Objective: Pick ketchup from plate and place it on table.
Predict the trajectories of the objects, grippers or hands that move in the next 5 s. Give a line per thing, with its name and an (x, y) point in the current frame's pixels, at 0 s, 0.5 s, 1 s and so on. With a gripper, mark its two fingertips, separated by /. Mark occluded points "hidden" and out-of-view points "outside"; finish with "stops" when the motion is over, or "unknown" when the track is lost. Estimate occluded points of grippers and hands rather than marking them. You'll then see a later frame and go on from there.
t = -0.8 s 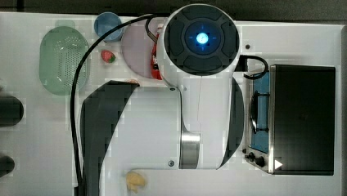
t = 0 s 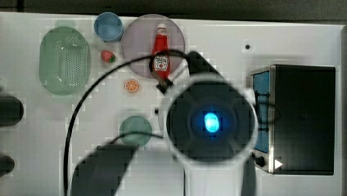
red ketchup bottle: (161, 53) (161, 53) (161, 53) hidden hidden hidden (162, 46) hidden hidden hidden (190, 95)
robot gripper: (172, 110)/(213, 115) (163, 77)/(196, 79) (156, 60)/(183, 62) (155, 51)/(180, 53) (154, 45)/(177, 47) (153, 47)/(171, 48) (155, 44)/(169, 45) (156, 33)/(173, 35) (165, 44)/(182, 47) (177, 69)/(193, 74) (184, 89)/(200, 95)

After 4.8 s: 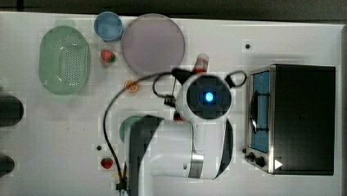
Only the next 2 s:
red ketchup bottle: (190, 89) (189, 102) (187, 116) (186, 120) (186, 120)
robot gripper: (184, 84)/(201, 90) (183, 97)/(198, 103) (183, 109)/(196, 116) (180, 110)/(202, 121) (186, 123)/(215, 138)

